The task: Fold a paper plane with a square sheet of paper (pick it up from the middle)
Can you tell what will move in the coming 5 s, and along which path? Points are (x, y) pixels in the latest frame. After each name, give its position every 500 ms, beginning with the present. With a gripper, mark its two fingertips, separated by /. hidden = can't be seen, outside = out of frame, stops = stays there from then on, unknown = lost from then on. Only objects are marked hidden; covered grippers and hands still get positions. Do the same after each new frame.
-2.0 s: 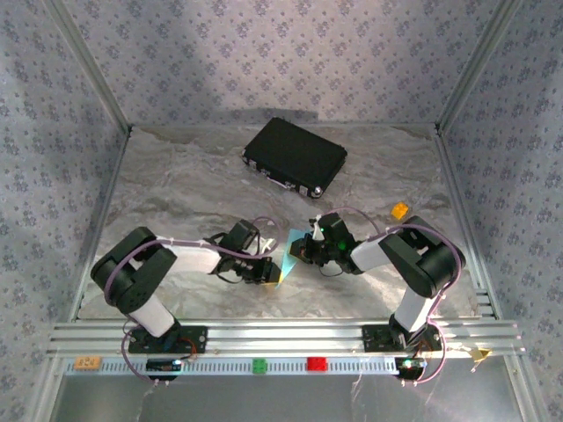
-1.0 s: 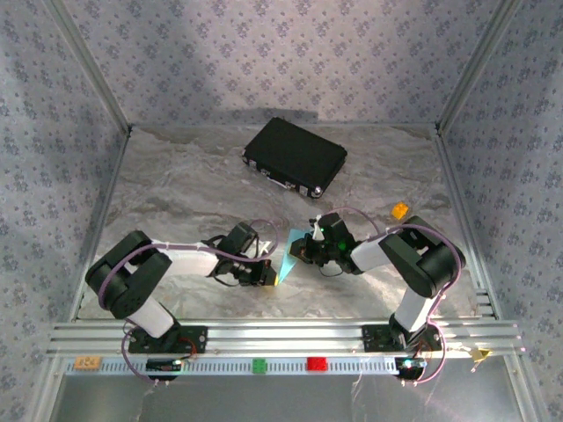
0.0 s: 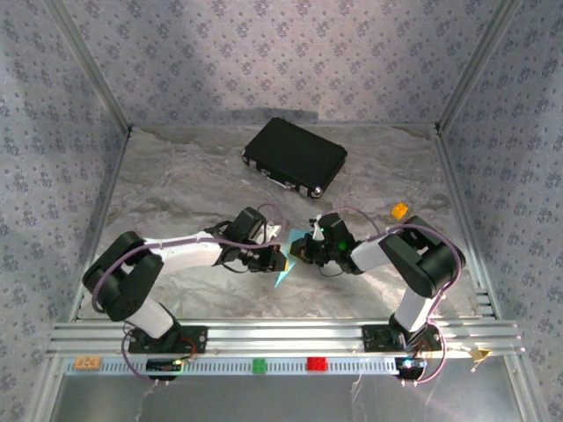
robot's left gripper: (287, 269)/(287, 269) (293, 270)/(293, 270) (284, 275)/(284, 275) (285, 272)/(285, 272) (288, 280)/(288, 280) (281, 284)/(281, 284) (273, 283)/(273, 283) (289, 265)/(289, 265) (289, 270)/(289, 270) stops

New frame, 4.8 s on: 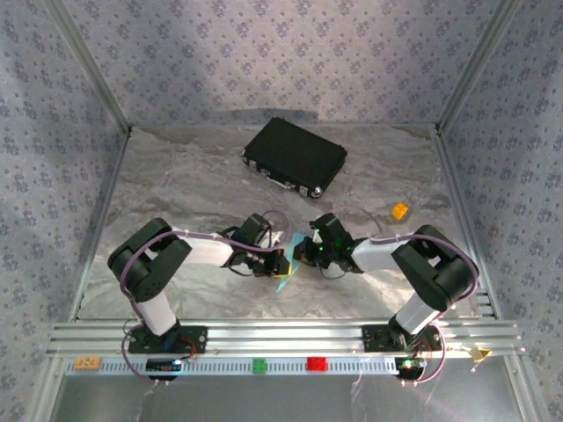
robot's right gripper: (293, 255)/(294, 256) (302, 248)/(302, 248) (313, 239)/(313, 239) (326, 233)/(327, 233) (310, 240)/(310, 240) (320, 236)/(320, 236) (314, 228)/(315, 228) (293, 261)/(293, 262) (294, 262)/(294, 262) (304, 251)/(304, 251) (296, 255)/(296, 255)

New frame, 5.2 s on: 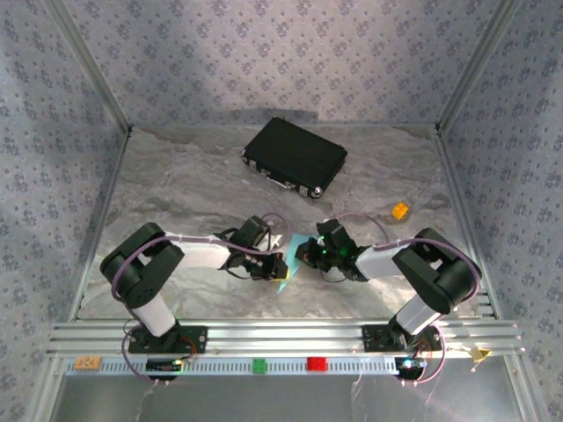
robot's left gripper: (288, 278)/(288, 278) (284, 282)/(284, 282) (284, 283)/(284, 283) (285, 282)/(285, 282) (286, 282)/(286, 282) (286, 283)/(286, 283) (287, 282)/(287, 282) (285, 274)/(289, 274) (281, 261)/(286, 261) (282, 267)/(286, 267) (285, 270)/(289, 270)
robot's right gripper: (296, 254)/(297, 254) (296, 253)/(296, 253) (289, 259)/(289, 259) (291, 262)/(292, 262) (300, 246)/(300, 246) (315, 241)/(315, 241) (324, 228)/(325, 228) (324, 247)/(327, 249) (315, 257)/(318, 259) (313, 260)/(316, 262) (310, 265)/(313, 266)

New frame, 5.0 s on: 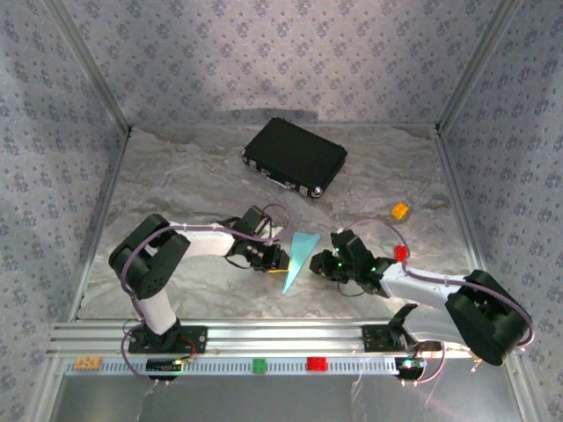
light blue folded paper: (299, 256) (300, 255) (301, 255) (301, 256) (295, 249) (272, 241) (267, 243) (266, 246) stops
robot's left gripper: (284, 270)/(289, 269) (287, 272)/(292, 271) (289, 273)/(293, 273) (291, 275)/(295, 275) (292, 272)/(293, 272) (268, 262)/(268, 262) (261, 264)/(261, 264) stops

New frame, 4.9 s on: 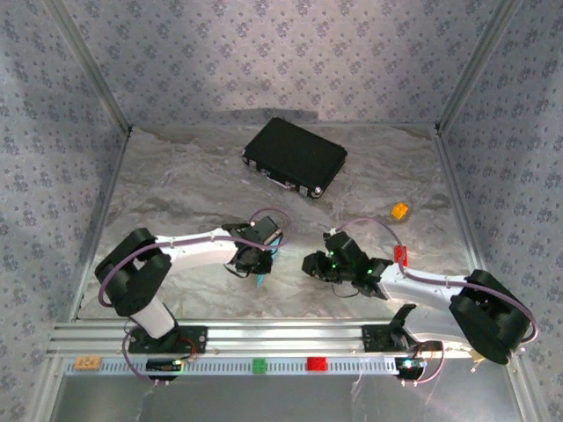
robot's left gripper: (259, 267)/(263, 268) (259, 268)/(263, 268) (266, 266)/(273, 267) (269, 266)/(277, 266) (271, 265)/(279, 265) (265, 248)/(278, 248) (228, 246)/(241, 243) (192, 243)/(218, 234) (162, 223)/(193, 214) (150, 210)/(182, 204) (153, 213)/(181, 208)
robot's right gripper: (303, 265)/(306, 266) (303, 265)/(306, 266) (303, 264)/(306, 265) (312, 262)/(315, 263) (316, 261)/(319, 263) (323, 260)/(327, 262) (333, 248)/(344, 253) (367, 222)/(391, 230) (382, 211)/(408, 214) (375, 203)/(405, 204) (375, 202)/(405, 203)

